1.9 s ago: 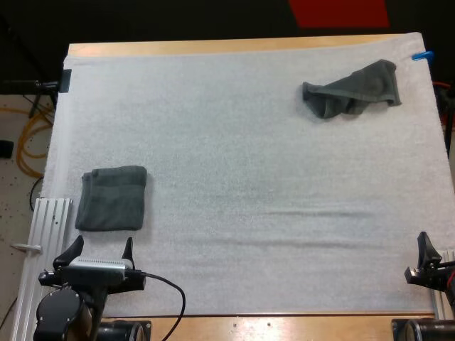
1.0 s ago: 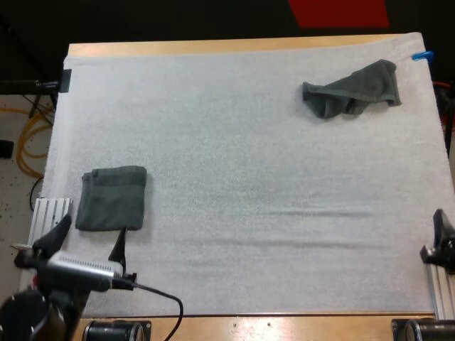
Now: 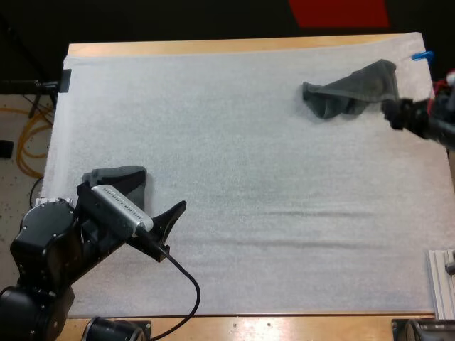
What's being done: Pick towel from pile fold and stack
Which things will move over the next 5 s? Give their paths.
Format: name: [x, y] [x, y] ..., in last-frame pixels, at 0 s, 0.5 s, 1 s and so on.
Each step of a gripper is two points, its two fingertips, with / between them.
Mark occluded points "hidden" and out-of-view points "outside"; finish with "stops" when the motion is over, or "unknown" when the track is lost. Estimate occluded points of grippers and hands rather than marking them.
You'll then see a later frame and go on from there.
dark gray towel: [353, 90] [352, 91] [351, 91] [340, 107] [312, 148] [285, 189] [270, 199] [263, 189] [256, 179] [253, 175] [253, 175]
robot's left gripper: [146, 179]/[182, 203] [146, 180]/[181, 202] [146, 181]/[181, 200] [146, 181]/[181, 200] [146, 181]/[181, 200] [146, 182]/[181, 201] [146, 182]/[181, 201] [146, 182]/[181, 201] [146, 182]/[181, 201] [147, 203]/[181, 219] [147, 203]/[181, 219]
robot's right gripper: [388, 107]/[421, 100] [353, 88]/[379, 91] [336, 89]/[358, 97] [346, 60]/[348, 60] [369, 36]/[371, 36] [290, 173]/[291, 173] [237, 170]/[238, 170] [222, 149]/[246, 132] [283, 163]/[315, 135] [333, 190]/[370, 170] [348, 209]/[379, 212]

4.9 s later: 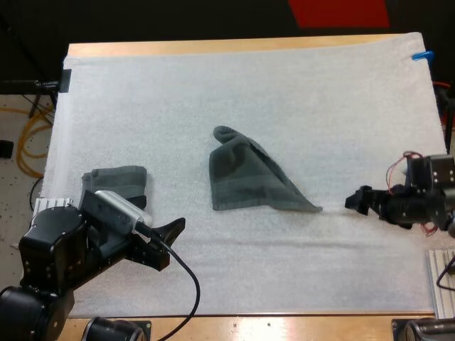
dark gray towel: [253, 175] [253, 175] [253, 175] [253, 175] [267, 181] [288, 189] [292, 191] stops
robot's left gripper: [147, 203]/[181, 219] [147, 203]/[181, 219] [147, 204]/[181, 219] [147, 203]/[181, 219] [148, 203]/[182, 219] [177, 203]/[207, 218] [238, 197]/[269, 220] [250, 209]/[277, 231] [258, 208]/[285, 230] [256, 212]/[281, 235] [271, 226]/[277, 232]
robot's right gripper: [351, 206]/[384, 205] [330, 198]/[351, 213] [307, 199]/[323, 210] [316, 200]/[321, 202] [337, 202]/[337, 202] [378, 202]/[379, 202] [379, 203]/[380, 203] [379, 203]/[380, 203] [380, 208]/[380, 208] stops

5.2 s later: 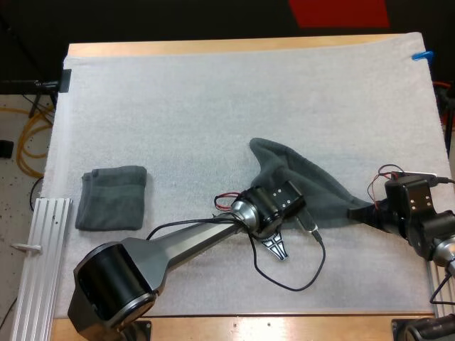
dark gray towel: [296, 193] [297, 172] [293, 172] [278, 224] [269, 219] [259, 186] [258, 167] [257, 169] stops
robot's left gripper: [275, 230]/[276, 231] [261, 191]/[261, 191] [229, 167]/[230, 167] [216, 211]/[217, 211] [211, 186]/[212, 186] [217, 137]/[217, 137] [220, 114]/[220, 114] [218, 103]/[227, 104] [201, 72]/[226, 78] [168, 97]/[196, 107] [148, 165]/[180, 175]
robot's right gripper: [380, 208]/[380, 208] [383, 170]/[384, 170] [362, 148]/[363, 148] [349, 195]/[350, 195] [336, 173]/[336, 173] [329, 130]/[330, 130] [328, 113]/[328, 113] [319, 109]/[331, 105] [332, 73]/[367, 64] [323, 92]/[344, 84] [310, 138]/[310, 138]

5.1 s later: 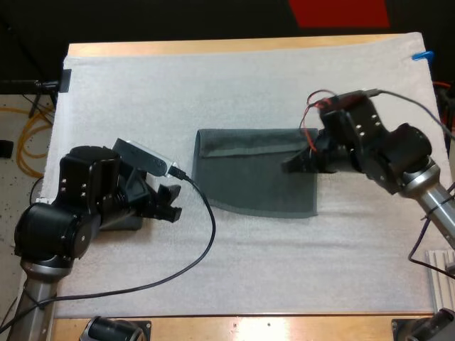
dark gray towel: [256, 172] [256, 172] [256, 172] [256, 172] [256, 172] [256, 171] [255, 168] [255, 164] stops
robot's left gripper: [148, 173]/[180, 183] [152, 178]/[182, 187] [155, 179]/[185, 189] [155, 179]/[185, 189] [155, 179]/[185, 189] [155, 179]/[185, 189] [155, 179]/[185, 189] [158, 180]/[188, 190] [158, 180]/[188, 190] [157, 184]/[187, 194] [156, 193]/[185, 202]
robot's right gripper: [307, 146]/[307, 146] [294, 157]/[294, 157] [277, 151]/[277, 151] [282, 159]/[282, 159] [278, 152]/[278, 152] [275, 148]/[275, 148] [267, 129]/[267, 129] [264, 101]/[264, 101] [259, 82]/[259, 82] [245, 129]/[245, 129] [244, 146]/[244, 146]

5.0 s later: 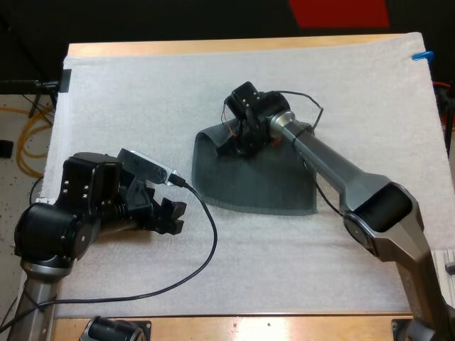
robot's right gripper: [244, 146]/[244, 146] [241, 144]/[241, 144] [227, 128]/[227, 128] [217, 90]/[217, 90] [231, 89]/[260, 70] [304, 118]/[343, 98] [349, 186]/[390, 177] [338, 207]/[367, 215] [320, 201]/[341, 212] [299, 197]/[321, 206] [306, 200]/[312, 202]

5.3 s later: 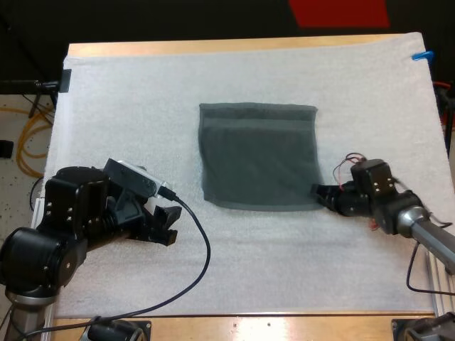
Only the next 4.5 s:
dark gray towel: [259, 157] [267, 160] [268, 161] [268, 161] [268, 161] [268, 161] [269, 180] [270, 200] [271, 206] [269, 195]
robot's left gripper: [149, 197]/[179, 207] [188, 193]/[212, 199] [211, 199]/[232, 198] [215, 196]/[237, 193] [225, 203]/[245, 200] [232, 203]/[246, 200] [238, 204]/[239, 204] [232, 252]/[232, 252] [232, 247]/[232, 247] [227, 201]/[227, 201]
robot's right gripper: [326, 197]/[326, 197] [343, 193]/[343, 193] [343, 194]/[343, 194] [343, 194]/[343, 194] [343, 195]/[343, 195] [343, 195]/[343, 195] [345, 199]/[346, 199] [339, 223]/[339, 223] [332, 230]/[332, 230] [325, 194]/[325, 194]

